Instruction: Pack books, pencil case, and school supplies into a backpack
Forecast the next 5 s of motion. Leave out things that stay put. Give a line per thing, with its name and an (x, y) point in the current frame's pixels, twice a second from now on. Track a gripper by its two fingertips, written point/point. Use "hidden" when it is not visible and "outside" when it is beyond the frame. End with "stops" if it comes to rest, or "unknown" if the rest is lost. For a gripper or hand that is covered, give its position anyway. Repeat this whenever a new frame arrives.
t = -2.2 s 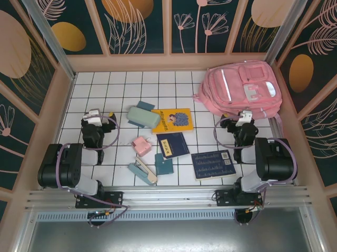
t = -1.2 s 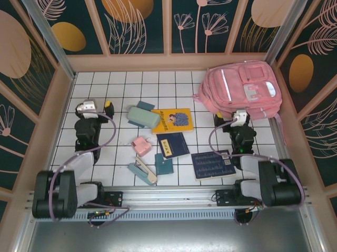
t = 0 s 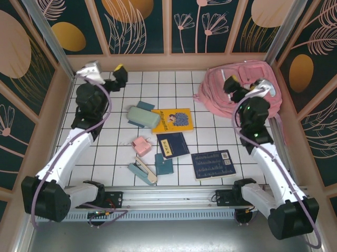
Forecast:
pink backpack: (240, 90) (240, 90) (241, 90) (230, 90) (213, 90) (185, 98) (212, 102) (225, 100) (217, 98) (209, 96) (206, 95)
robot's left gripper: (100, 68)/(119, 64) (121, 81)/(136, 72) (131, 95)/(144, 85) (133, 94)/(145, 84) (132, 94)/(145, 84) (134, 94)/(146, 84) (142, 95)/(154, 86) (166, 86)/(179, 80) (193, 102)/(205, 98) (193, 109)/(206, 106) (198, 114)/(213, 114)
robot's right gripper: (234, 76)/(253, 84) (220, 84)/(235, 94) (196, 83)/(209, 84) (205, 84)/(205, 84) (179, 88)/(179, 88) (170, 115)/(170, 115) (201, 115)/(202, 114) (210, 111)/(224, 109) (255, 111)/(264, 121) (230, 87)/(240, 93) (219, 78)/(235, 84)

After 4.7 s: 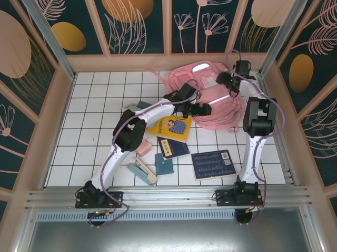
pink backpack: (205, 95) (206, 96) (206, 96) (206, 96) (206, 96) (205, 94) (205, 93) (205, 91) (205, 89) stops
robot's left gripper: (196, 115)/(210, 113) (199, 109)/(214, 110) (187, 110)/(201, 111) (175, 109)/(189, 107) (173, 110)/(187, 109) (174, 112)/(187, 111) (179, 108)/(188, 108) (179, 107)/(188, 107) (184, 111)/(190, 108) (188, 107)/(191, 103) (188, 105)/(190, 102)
robot's right gripper: (219, 80)/(231, 84) (225, 73)/(241, 80) (227, 93)/(240, 100) (226, 107)/(234, 114) (221, 106)/(224, 111) (220, 103)/(220, 104) (220, 92)/(220, 92) (220, 80)/(220, 80) (220, 78)/(220, 78) (216, 74)/(217, 74) (215, 73)/(215, 73)

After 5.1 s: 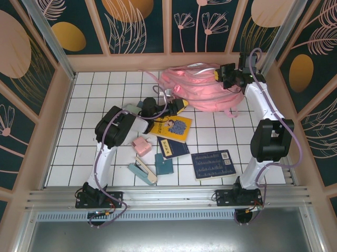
pink backpack: (203, 87) (203, 87) (202, 87) (201, 87) (200, 88) (199, 90) (198, 91) stops
robot's left gripper: (186, 105)/(188, 102) (183, 103)/(186, 99) (185, 100)/(186, 96) (184, 103)/(184, 100) (184, 102)/(184, 101) (191, 106)/(190, 105) (199, 112)/(198, 111) (207, 113)/(207, 111) (210, 113)/(212, 108) (202, 130)/(211, 127) (176, 108)/(185, 104)
robot's right gripper: (215, 73)/(215, 73) (215, 73)/(215, 73) (213, 71)/(213, 72) (213, 71)/(213, 72) (213, 75)/(213, 75) (212, 79)/(212, 80) (209, 83)/(209, 84) (205, 85)/(205, 86) (207, 88)/(207, 89) (207, 83)/(214, 93) (196, 122)/(203, 124)

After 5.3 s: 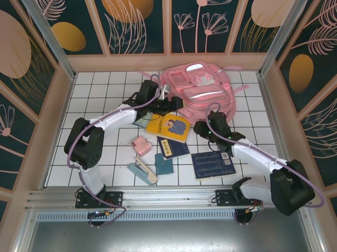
yellow picture book: (168, 127) (168, 127) (168, 127) (168, 127) (168, 127) (168, 127) (168, 127) (168, 127) (167, 127) (162, 126) (158, 125)
mint green pencil case: (134, 115) (134, 115) (134, 115) (134, 115) (135, 115) (135, 116) (135, 116) (135, 116) (135, 116) (129, 116) (125, 117)
flat blue-grey calculator: (141, 114) (141, 114) (141, 114) (141, 114) (141, 114) (141, 114) (141, 114) (141, 114) (141, 114) (137, 114) (134, 114)
robot's left gripper: (175, 109)/(184, 105) (174, 110)/(182, 105) (174, 110)/(182, 105) (171, 110)/(180, 105) (181, 111)/(191, 105) (188, 107)/(188, 107) (184, 108)/(184, 107) (178, 106)/(179, 106) (176, 98)/(177, 98) (167, 88)/(168, 88) (177, 92)/(184, 90)
robot's right gripper: (197, 126)/(204, 128) (197, 125)/(203, 128) (195, 122)/(199, 124) (197, 121)/(197, 122) (196, 121)/(197, 121) (194, 121)/(195, 121) (197, 124)/(197, 124) (209, 122)/(209, 122) (218, 116)/(218, 116) (201, 116)/(201, 116) (197, 121)/(197, 122)

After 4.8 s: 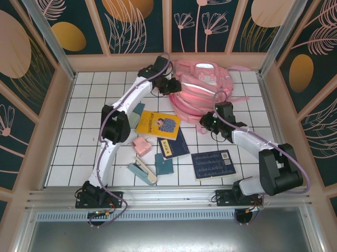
yellow picture book: (158, 125) (158, 125) (152, 124) (152, 124) (152, 124) (151, 123) (150, 123) (150, 123) stops
mint green pencil case: (125, 117) (125, 117) (118, 117) (118, 117) (118, 117) (117, 117) (116, 117) (116, 117) stops
flat blue-grey calculator: (134, 114) (133, 114) (127, 114) (127, 114) (126, 114) (126, 114) (125, 114) stops
robot's left gripper: (176, 91)/(180, 90) (155, 95)/(165, 90) (166, 106)/(174, 98) (173, 111)/(176, 108) (174, 109)/(174, 108) (173, 108)/(173, 107) (172, 106)/(173, 106) (174, 107)/(174, 106) (169, 105)/(170, 104) (160, 92)/(169, 86) (141, 95)/(152, 88)
robot's right gripper: (201, 120)/(201, 120) (186, 119)/(186, 119) (179, 116)/(179, 116) (179, 116)/(179, 116) (187, 120)/(187, 120) (204, 122)/(205, 122) (223, 118)/(223, 118) (222, 114)/(224, 116) (235, 101)/(240, 105) (194, 93)/(204, 91) (181, 107)/(192, 101)

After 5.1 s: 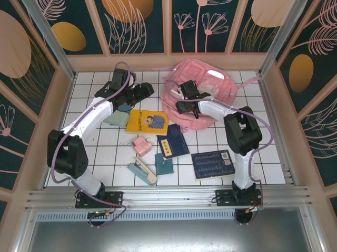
pink backpack: (199, 94) (201, 93) (204, 95) (206, 96) (205, 97) (204, 98) (204, 98) (205, 98) (209, 99) stops
yellow picture book: (147, 122) (147, 122) (147, 122) (147, 122) (147, 122) (147, 122) (149, 119) (149, 114) (149, 102) (157, 91) (170, 90)
robot's left gripper: (141, 97)/(151, 90) (129, 103)/(141, 96) (125, 114)/(137, 106) (134, 126)/(144, 115) (131, 130)/(140, 119) (142, 136)/(151, 125) (147, 132)/(151, 122) (151, 122)/(151, 121) (149, 112)/(149, 112) (152, 94)/(152, 94) (178, 102)/(178, 101)
robot's right gripper: (182, 107)/(191, 102) (186, 102)/(187, 101) (197, 88)/(197, 88) (203, 81)/(204, 81) (198, 85)/(198, 86) (196, 86)/(196, 87) (194, 88)/(194, 88) (194, 90)/(195, 90) (208, 83)/(209, 83) (209, 83)/(209, 83) (205, 78)/(205, 78)

